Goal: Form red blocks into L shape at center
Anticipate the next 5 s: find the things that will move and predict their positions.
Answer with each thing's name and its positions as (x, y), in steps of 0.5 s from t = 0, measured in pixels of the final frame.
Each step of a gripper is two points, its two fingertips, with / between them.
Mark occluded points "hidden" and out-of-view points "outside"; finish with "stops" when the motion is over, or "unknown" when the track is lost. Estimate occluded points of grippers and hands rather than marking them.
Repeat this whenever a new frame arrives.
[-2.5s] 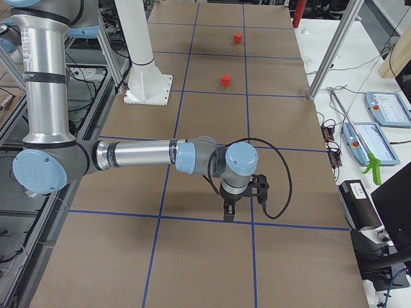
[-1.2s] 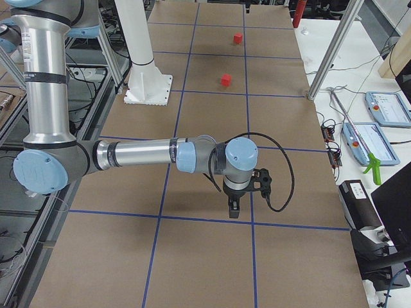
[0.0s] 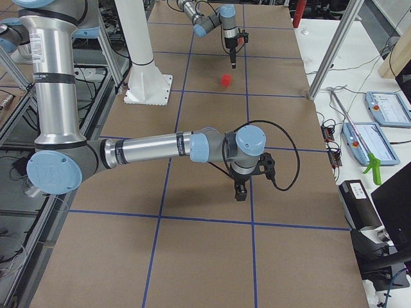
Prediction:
red cube: (226, 80) (226, 80) (226, 80) (226, 80) (232, 82) (238, 84) (244, 86) (242, 88) (240, 91) stops
robot's left gripper: (235, 62)/(234, 68) (231, 70)/(229, 76) (227, 74)/(225, 82) (225, 77)/(223, 84) (226, 78)/(225, 82) (237, 80)/(237, 85) (241, 85)/(242, 91) (240, 87)/(240, 92) (237, 88)/(237, 94) (237, 89)/(237, 94) (242, 81)/(242, 90)

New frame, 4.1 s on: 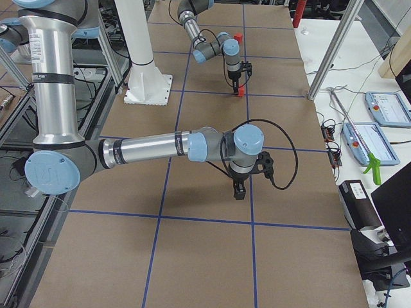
red cube: hidden hidden (238, 172) (238, 172) (238, 172) (238, 172) (238, 172) (237, 167) (236, 160) (235, 112) (225, 89)
robot's left gripper: (237, 89)/(237, 94) (238, 87)/(238, 94) (245, 76)/(245, 85) (254, 41)/(254, 49) (252, 20)/(250, 27) (251, 19)/(249, 26) (251, 19)/(249, 26) (251, 19)/(249, 27) (251, 19)/(249, 26) (249, 13)/(246, 20) (246, 11)/(243, 19)
robot's right gripper: (233, 174)/(237, 195) (233, 173)/(237, 194) (235, 165)/(240, 186) (233, 148)/(243, 164) (236, 156)/(248, 169) (238, 160)/(250, 173) (235, 162)/(247, 175) (232, 165)/(242, 178) (234, 156)/(239, 164) (231, 104)/(236, 112) (218, 76)/(220, 84)

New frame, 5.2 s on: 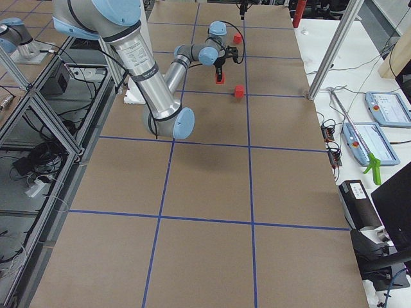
red cube: (220, 78) (223, 82) (226, 86) (229, 90) (230, 91) stops
robot's left gripper: (245, 11)/(242, 19) (245, 12)/(242, 19) (246, 12)/(243, 19) (246, 12)/(243, 19) (246, 11)/(244, 19) (246, 11)/(244, 18) (246, 11)/(244, 19) (247, 11)/(244, 19) (246, 12)/(244, 20) (243, 22)/(241, 28) (240, 30)/(237, 37)
robot's right gripper: (218, 74)/(219, 81) (223, 81)/(224, 87) (226, 85)/(226, 91) (228, 87)/(228, 93) (228, 87)/(228, 93) (229, 87)/(229, 93) (230, 88)/(231, 94) (233, 82)/(233, 92) (239, 77)/(239, 87) (247, 77)/(246, 89) (248, 85)/(248, 97)

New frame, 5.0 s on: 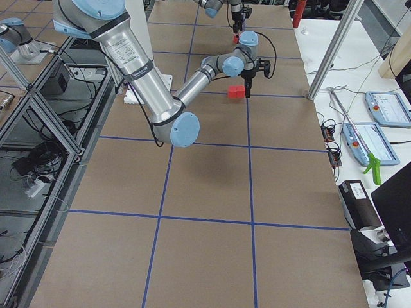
red cube: (238, 38) (238, 38) (238, 38) (238, 38) (242, 36) (249, 33) (246, 42) (239, 55) hidden hidden hidden
robot's left gripper: (240, 30)/(237, 36) (239, 31)/(234, 37) (239, 32)/(234, 38) (240, 34)/(235, 40) (240, 35)/(238, 39) (249, 31)/(249, 35) (249, 41)/(253, 44) (237, 55)/(244, 58) (235, 67)/(242, 70) (238, 75)/(246, 77) (238, 78)/(246, 80)
robot's right gripper: (248, 85)/(248, 97) (249, 85)/(248, 97) (248, 85)/(248, 97) (248, 85)/(248, 97) (248, 83)/(248, 96) (246, 86)/(246, 98) (240, 96)/(242, 109) (235, 116)/(240, 129) (233, 127)/(240, 141) stops

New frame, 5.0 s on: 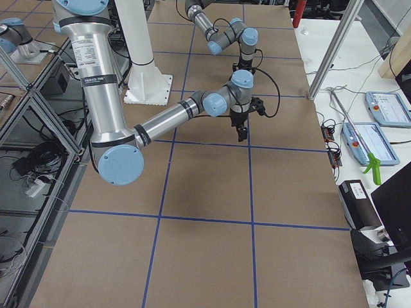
robot's left gripper: (238, 78)/(246, 80) (239, 82)/(247, 84) (237, 84)/(245, 86) (236, 85)/(244, 86) (236, 85)/(244, 87) (234, 82)/(247, 86) (234, 76)/(247, 80) (234, 58)/(244, 64) (239, 31)/(243, 40) (246, 6)/(247, 14) outside
robot's right gripper: (234, 127)/(240, 141) (234, 127)/(241, 141) (235, 127)/(241, 141) (235, 127)/(241, 141) (235, 127)/(242, 141) (236, 127)/(242, 141) (237, 125)/(243, 139) (239, 125)/(245, 140) (242, 130)/(248, 144) (250, 144)/(254, 159) (246, 153)/(248, 172)

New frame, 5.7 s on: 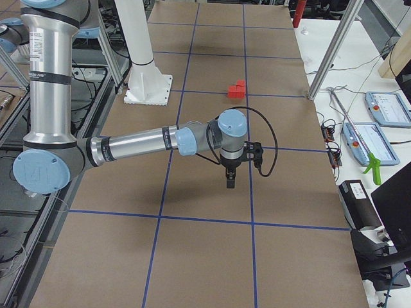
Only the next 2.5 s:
robot's right gripper: (230, 166)/(230, 186) (229, 181)/(228, 203) (227, 185)/(227, 207) stops

